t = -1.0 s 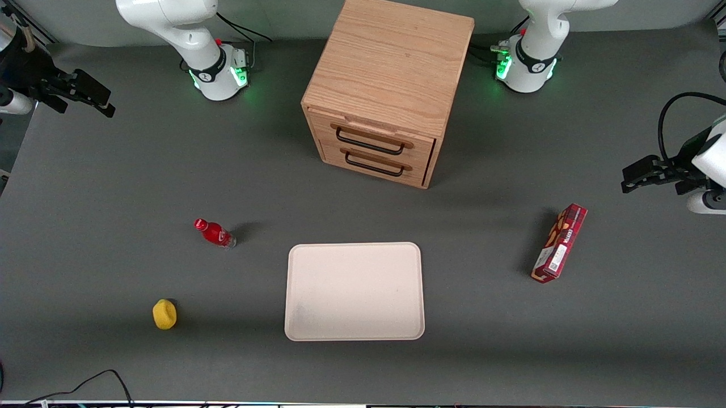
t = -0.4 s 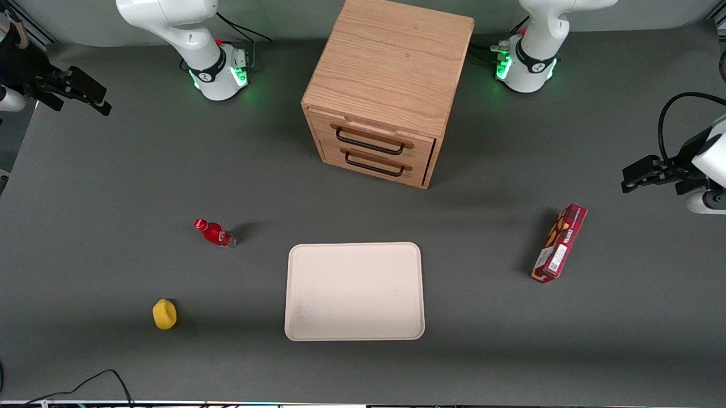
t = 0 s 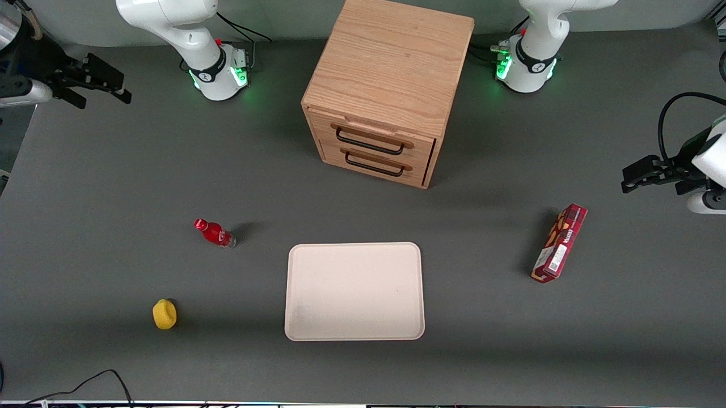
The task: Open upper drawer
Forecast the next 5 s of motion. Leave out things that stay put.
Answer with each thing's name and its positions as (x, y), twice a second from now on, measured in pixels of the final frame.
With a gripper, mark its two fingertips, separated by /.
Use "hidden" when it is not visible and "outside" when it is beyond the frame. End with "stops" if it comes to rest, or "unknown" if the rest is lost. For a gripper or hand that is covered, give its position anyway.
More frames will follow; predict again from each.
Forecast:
upper wooden drawer: (371, 136) (371, 136) (371, 136) (371, 136) (371, 136) (371, 136) (369, 142) (364, 155) (359, 167) (356, 175) (353, 181)
gripper: (85, 105)/(127, 100) (191, 102)/(226, 76) (296, 131)/(317, 96) (339, 167)/(353, 133) (354, 167)/(366, 134) (355, 175)/(368, 142) (356, 183)/(369, 151) (340, 212)/(356, 181) (324, 233)/(342, 202) (318, 251)/(337, 221) (304, 268)/(323, 237)

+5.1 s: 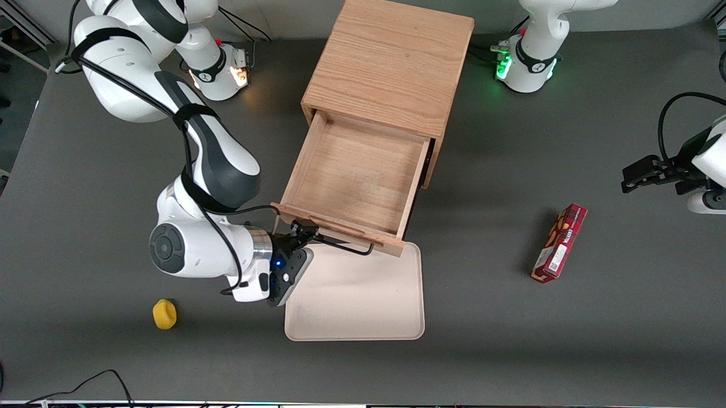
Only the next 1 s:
gripper: (301, 269)/(321, 238) (276, 270)/(301, 234) (230, 187)/(275, 171)

